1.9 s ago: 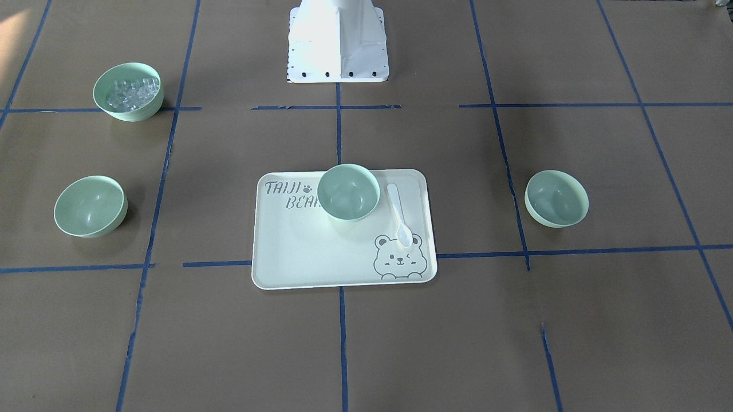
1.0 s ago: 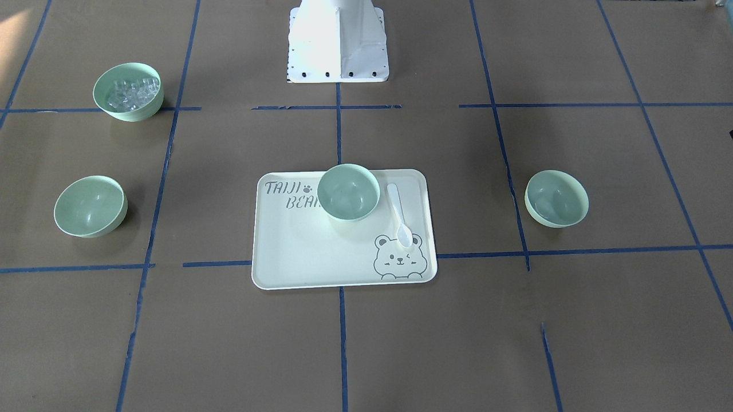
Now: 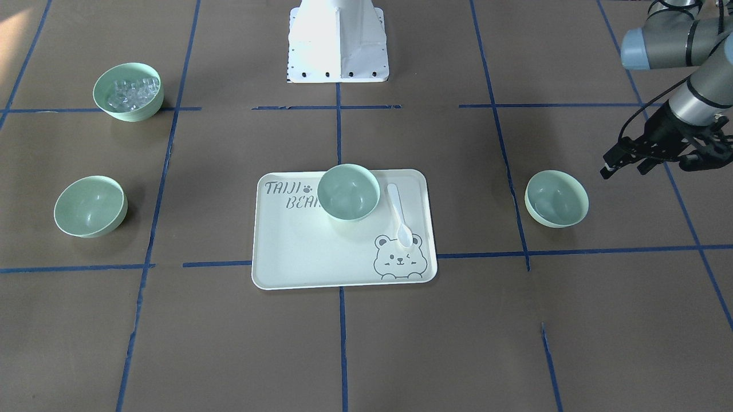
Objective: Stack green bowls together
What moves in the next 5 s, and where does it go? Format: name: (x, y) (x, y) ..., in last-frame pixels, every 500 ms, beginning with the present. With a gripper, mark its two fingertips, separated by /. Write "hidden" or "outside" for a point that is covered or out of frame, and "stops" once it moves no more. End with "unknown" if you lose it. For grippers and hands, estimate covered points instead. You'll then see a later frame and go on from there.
empty green bowl: (557, 198) (557, 198) (557, 198) (557, 198) (550, 189) (522, 185) (483, 184) (444, 181) (404, 178) (364, 175) (352, 178)
empty green bowl: (90, 206) (90, 206) (90, 206) (90, 206) (90, 206) (90, 206) (90, 206) (88, 204) (82, 200) (77, 197) (89, 192)
robot's left gripper: (639, 173)/(604, 176) (603, 190)/(570, 196) (594, 195)/(563, 201) (586, 196)/(563, 200) (573, 195)/(571, 196) (560, 170)/(558, 170) (519, 180)/(518, 181) (469, 174)/(467, 175) (424, 171)/(422, 171) (385, 167)/(383, 167) (377, 173)/(375, 174)
robot's right gripper: outside outside outside (11, 217)/outside (33, 215)/outside (58, 209)/(13, 215) (74, 207)/(29, 214) (79, 212)/(38, 219) (72, 213)/(62, 215) (59, 207)/(57, 208) (37, 202)/(35, 203)

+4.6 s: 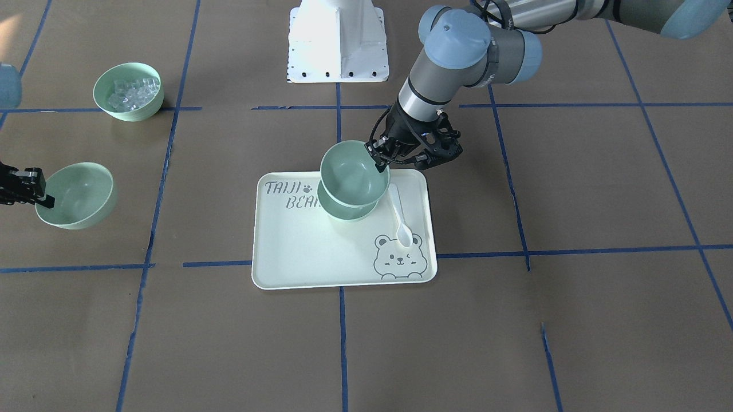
empty green bowl: (354, 174) (352, 179) (350, 184) stops
empty green bowl: (76, 196) (93, 191) (111, 186) (150, 182) (242, 183) (334, 183) (348, 185) stops
robot's left gripper: (380, 168)/(379, 169) (377, 173)/(375, 174) (388, 165)/(362, 172) (429, 170)/(391, 177) (527, 177)/(482, 182) (596, 174)/(547, 178) (605, 176)/(556, 179) (607, 176)/(557, 180) (635, 175)/(585, 178) outside/(695, 173) outside
robot's right gripper: (52, 205)/(49, 206) (35, 201)/(33, 202) (44, 196)/(42, 197) (150, 192)/(148, 193) (277, 188)/(275, 188) (319, 193)/(317, 194) (323, 190)/(320, 191) (335, 181)/(301, 188) (266, 188)/(218, 194) (122, 199)/(65, 212) outside

